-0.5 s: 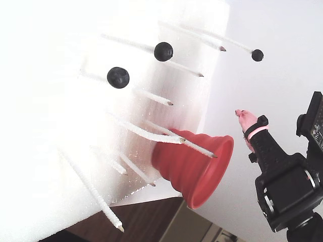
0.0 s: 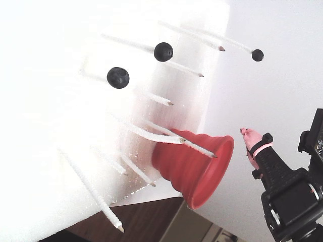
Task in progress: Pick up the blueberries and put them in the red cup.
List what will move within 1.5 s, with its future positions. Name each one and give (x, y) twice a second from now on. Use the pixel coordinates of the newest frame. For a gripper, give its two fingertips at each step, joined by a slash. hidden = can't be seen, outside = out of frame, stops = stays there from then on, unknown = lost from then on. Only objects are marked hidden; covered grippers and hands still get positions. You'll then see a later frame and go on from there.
black gripper with pink fingertips: (242, 130)/(244, 138) (247, 152)/(249, 161) (253, 169)/(255, 181) (260, 183)/(262, 196)

